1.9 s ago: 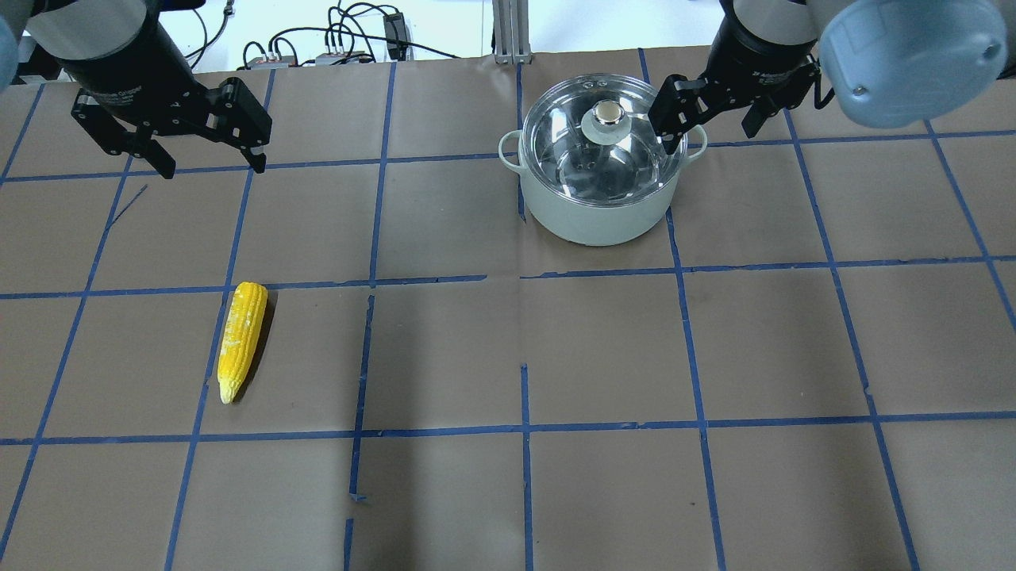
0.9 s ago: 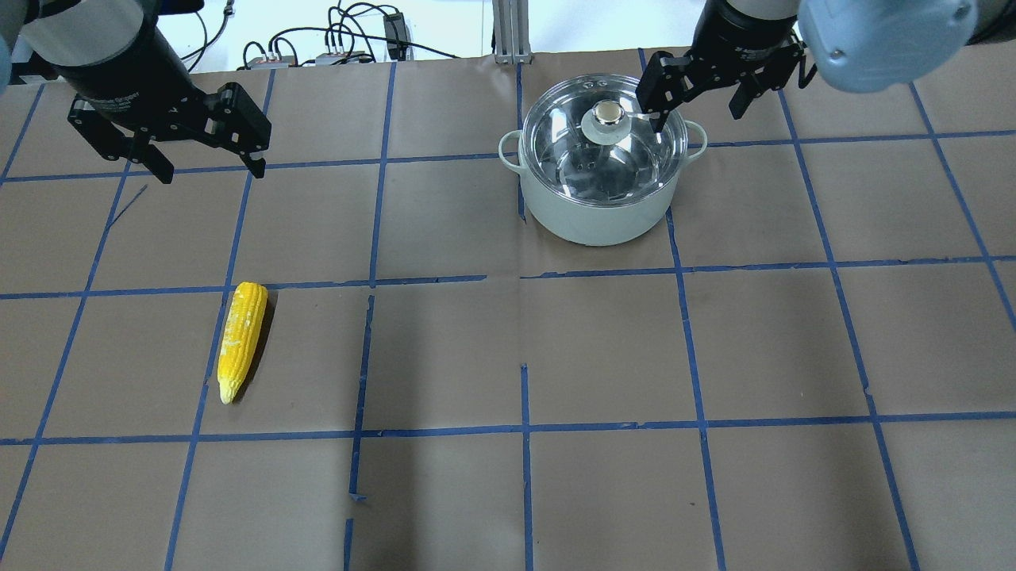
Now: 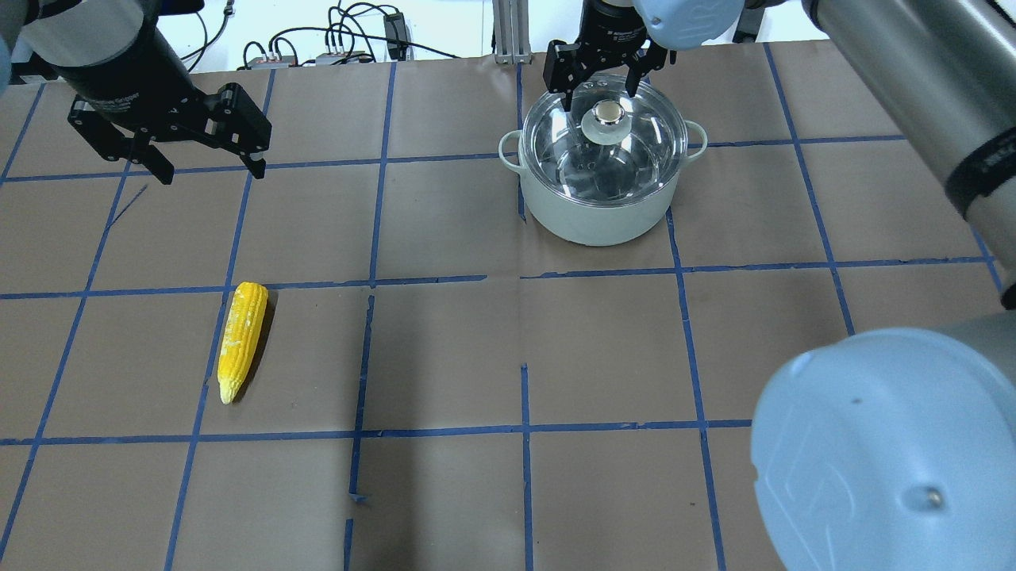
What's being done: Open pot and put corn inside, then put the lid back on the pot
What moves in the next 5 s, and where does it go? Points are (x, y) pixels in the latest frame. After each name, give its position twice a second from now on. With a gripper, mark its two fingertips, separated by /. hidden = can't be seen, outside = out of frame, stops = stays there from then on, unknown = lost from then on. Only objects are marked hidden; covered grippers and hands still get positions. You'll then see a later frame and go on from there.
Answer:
glass pot lid: (603, 138) (603, 138) (603, 138) (606, 137) (621, 125) (643, 115) (666, 126) (689, 137) (698, 153) stops
yellow corn cob: (241, 339) (241, 339) (241, 339) (241, 339) (241, 339) (241, 339) (241, 339) (241, 339) (241, 339) (242, 338) (254, 310)
robot's left gripper: (173, 176)/(258, 171) (174, 177)/(259, 171) (174, 177)/(259, 171) (173, 176)/(258, 171) (169, 172)/(254, 167) (174, 198)/(257, 195) (188, 263)/(256, 263) (212, 306)/(269, 305) (216, 312)/(266, 315) (231, 322)/(260, 324) (251, 291)/(268, 292)
robot's right gripper: (565, 111)/(621, 99) (571, 114)/(624, 103) (577, 122)/(623, 113) (594, 129)/(625, 122) (604, 115)/(637, 107) (645, 82)/(683, 73) (689, 82)/(731, 74) (687, 112)/(729, 105) (682, 134)/(723, 126) stops

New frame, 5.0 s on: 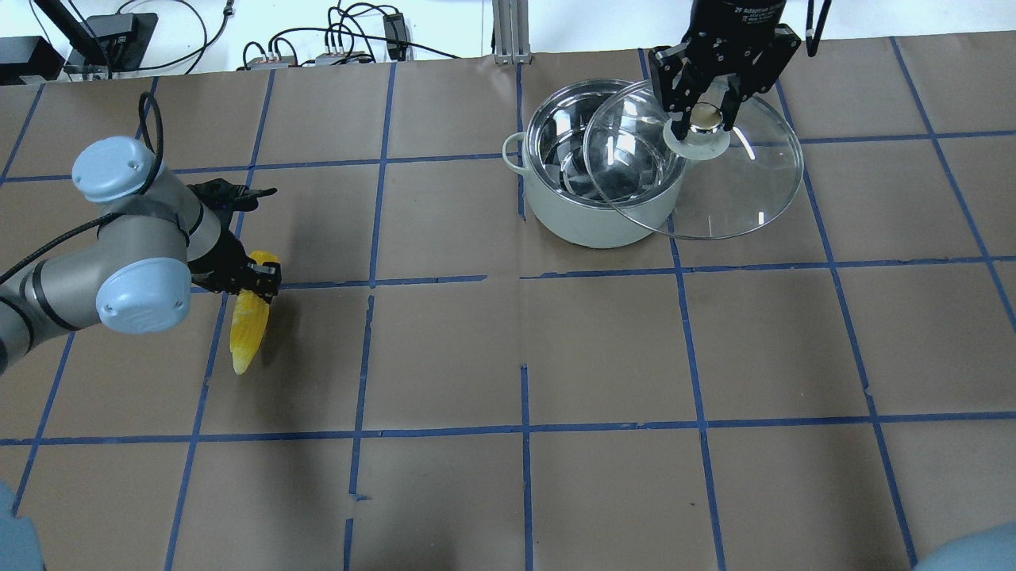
glass pot lid: (694, 157) (694, 157) (694, 152) (699, 154) (700, 152) (701, 152) (687, 149) (643, 136) (601, 129) stops
yellow corn cob: (252, 311) (330, 230) (433, 155) (528, 111) (552, 123) (588, 141) (622, 159) stops
robot's left gripper: (250, 293)/(267, 293) (319, 213)/(336, 212) (419, 135)/(437, 133) (511, 88)/(528, 86) (549, 93)/(565, 91) (534, 99)/(585, 92) (466, 91)/(525, 86) (342, 116)/(406, 114) (243, 148)/(319, 149) (197, 161)/(279, 158) (207, 156)/(289, 157)
robot's right gripper: (679, 136)/(719, 129) (678, 135)/(719, 128) (679, 130)/(720, 122) (683, 132)/(724, 124) (684, 129)/(725, 121) (687, 129)/(727, 121) (682, 128)/(723, 121) (636, 118)/(674, 110) (585, 113)/(618, 106) (579, 114)/(610, 107) (587, 120)/(618, 112)

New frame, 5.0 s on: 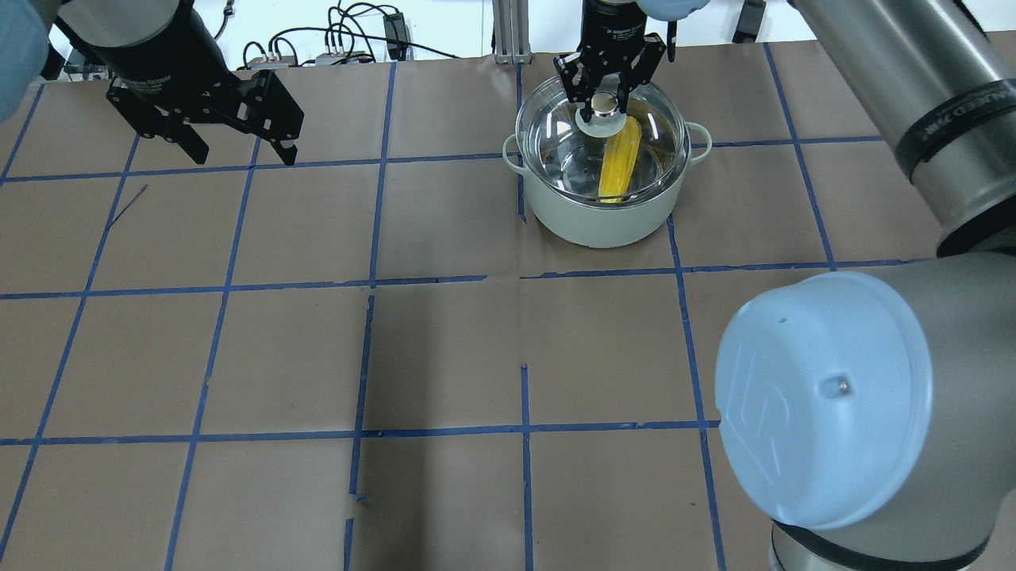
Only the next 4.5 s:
robot's right gripper: (587, 120)/(618, 112) (591, 125)/(622, 118) (592, 125)/(623, 118) (597, 124)/(628, 117) (595, 125)/(626, 118) (596, 125)/(627, 118) (596, 125)/(627, 118) (592, 125)/(631, 115) (584, 112)/(641, 98) (622, 103)/(687, 88)

